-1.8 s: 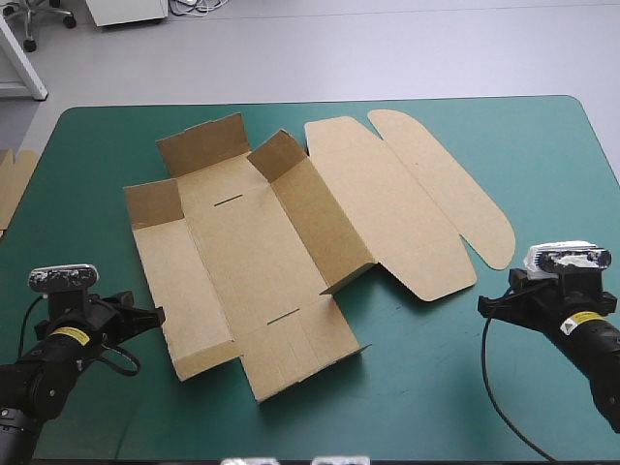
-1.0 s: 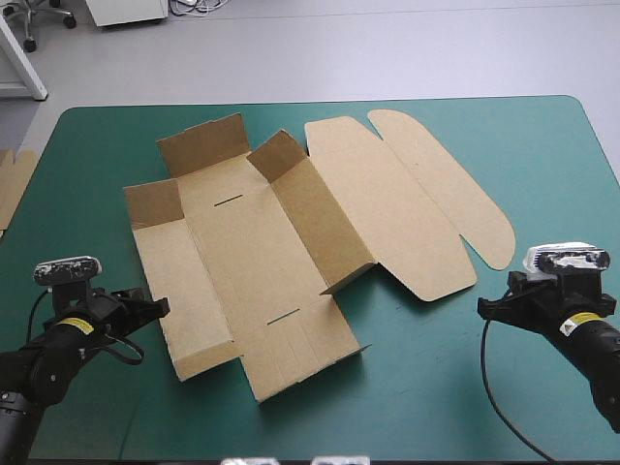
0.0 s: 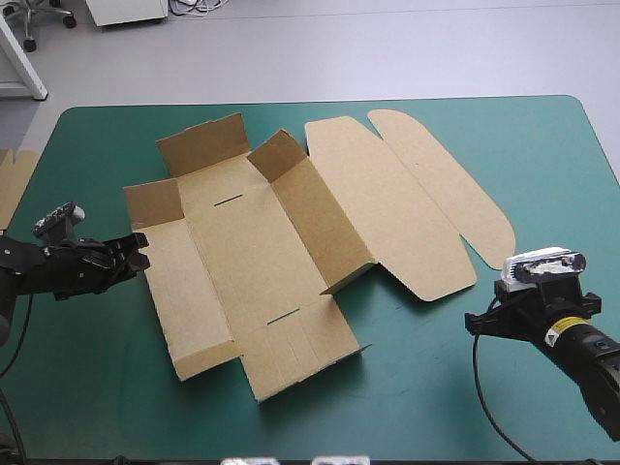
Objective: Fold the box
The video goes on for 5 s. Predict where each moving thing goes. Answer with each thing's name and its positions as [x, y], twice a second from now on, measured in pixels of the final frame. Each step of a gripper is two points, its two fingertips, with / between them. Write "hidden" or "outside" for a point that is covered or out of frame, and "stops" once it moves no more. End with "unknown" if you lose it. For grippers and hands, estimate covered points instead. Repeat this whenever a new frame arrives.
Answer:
brown cardboard box: [305, 237] [305, 237] [305, 237] [306, 237] [307, 237] [308, 237] [309, 236] [306, 229] [301, 220] [314, 240] [328, 261]
left gripper: [139, 242]/[148, 263] [144, 271]/[153, 280] [167, 327]/[181, 315] [187, 327]/[199, 313] [195, 323]/[205, 310] [197, 316]/[205, 306] [200, 309]/[205, 303] [184, 283]/[187, 281] [159, 248]/[161, 250] [193, 233]/[195, 236] [227, 218]/[230, 221]

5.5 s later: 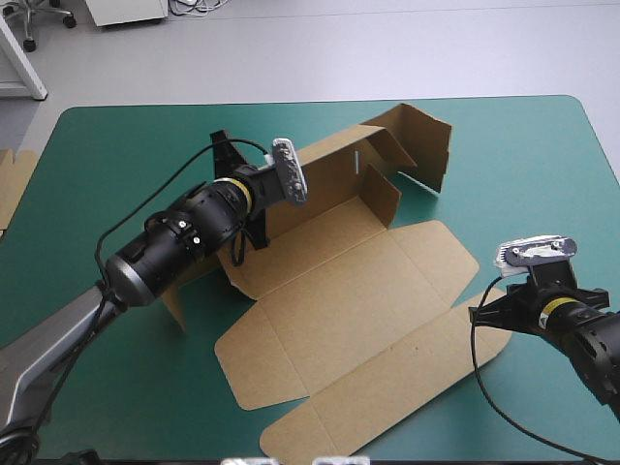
brown cardboard box: [341, 281] [313, 309] [309, 311] [315, 308] [320, 310] stops
left gripper: [260, 203]/[263, 206] [242, 225]/[246, 228] [247, 226]/[251, 229] [245, 216]/[249, 220] [249, 222]/[252, 226] stops
right gripper: [506, 294]/[511, 291] [504, 291]/[510, 288] [498, 277]/[504, 274] [490, 267]/[495, 264] [479, 254]/[485, 250] [450, 196]/[454, 192] [426, 147]/[429, 144] [421, 146]/[424, 142] [419, 157]/[422, 152] [418, 167]/[420, 162] [408, 187]/[410, 182]

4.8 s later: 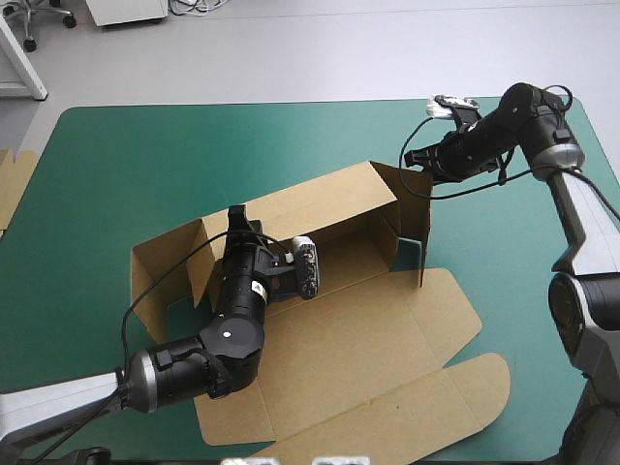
right gripper: [413, 178]/[415, 173] [403, 196]/[405, 191] [385, 219]/[387, 215] [385, 237]/[387, 233] [377, 245]/[378, 240] [374, 245]/[374, 240] [374, 244]/[375, 239] [377, 241]/[385, 236] [365, 230]/[387, 222] [359, 225]/[385, 213] [363, 225]/[381, 216]

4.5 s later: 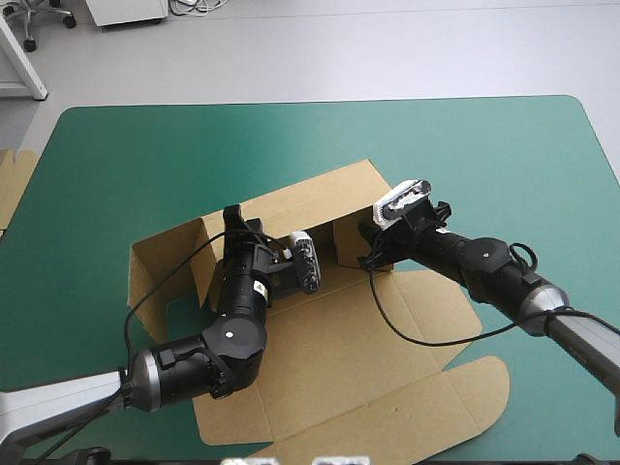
brown cardboard box: [318, 316] [316, 316] [313, 317] [311, 319] [308, 327] [307, 328] [307, 328] [312, 322] [322, 307] [324, 324] [315, 318]
left gripper: [247, 224]/[249, 229] [244, 223]/[246, 229] [241, 222]/[244, 229] [247, 224]/[250, 238] [269, 239]/[272, 261] [266, 247]/[277, 270] [200, 209]/[225, 229] [108, 154]/[131, 165] [75, 151]/[89, 155] [80, 150]/[88, 153] [84, 151]/[91, 154]
right gripper: [359, 225]/[385, 213] [363, 225]/[381, 216] [367, 226]/[377, 220] [367, 228]/[373, 223] [363, 232]/[369, 227] [364, 234]/[369, 229] [364, 234]/[370, 230] [372, 226]/[377, 221] [390, 205]/[394, 201] [396, 223]/[401, 219] [404, 213]/[409, 209]

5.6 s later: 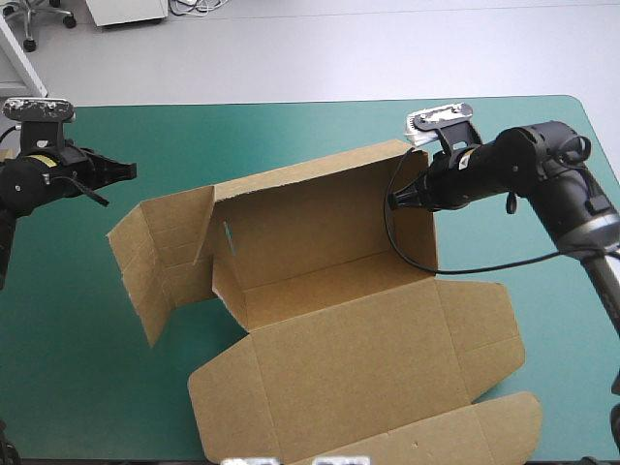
brown cardboard box: [334, 312] [340, 313] [347, 315] [350, 315] [348, 312] [347, 311] [347, 311] [347, 311] [346, 313] [350, 317] [360, 255]
right gripper: [408, 196]/[413, 192] [398, 195]/[403, 191] [388, 194]/[394, 190] [381, 196]/[389, 192] [381, 202]/[392, 198] [379, 208]/[394, 203] [376, 212]/[396, 209] [368, 207]/[398, 202] [367, 207]/[396, 203] [385, 209]/[393, 206] [437, 164]/[442, 161]

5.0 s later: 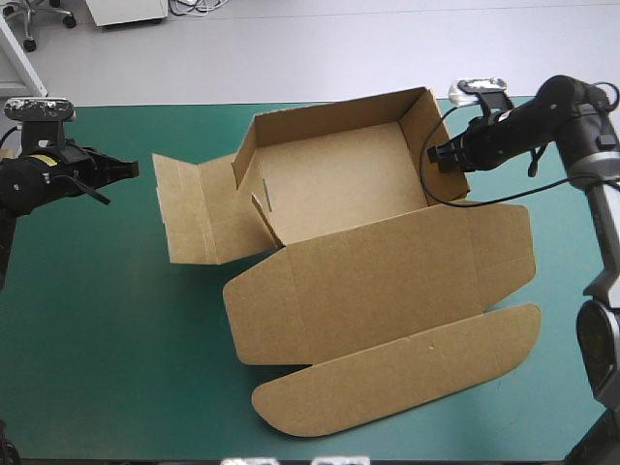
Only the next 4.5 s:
brown cardboard box: [360, 254] [370, 205] [365, 196] [324, 203] [325, 221] [349, 220] [355, 220] [362, 223] [366, 225] [368, 229]
left gripper: [88, 151]/[95, 154] [99, 149]/[105, 152] [89, 146]/[95, 150] [153, 145]/[155, 150] [180, 153]/[181, 158] [214, 154]/[215, 159] [221, 151]/[222, 156] [228, 144]/[229, 149] [254, 139]/[254, 145] [263, 136]/[263, 142]
right gripper: [438, 163]/[443, 160] [480, 125]/[485, 122] [485, 116]/[490, 113] [455, 110]/[460, 108] [438, 127]/[443, 124] [439, 129]/[443, 126] [440, 130]/[445, 127] [440, 130]/[445, 127] [441, 133]/[445, 130] [438, 137]/[442, 134]

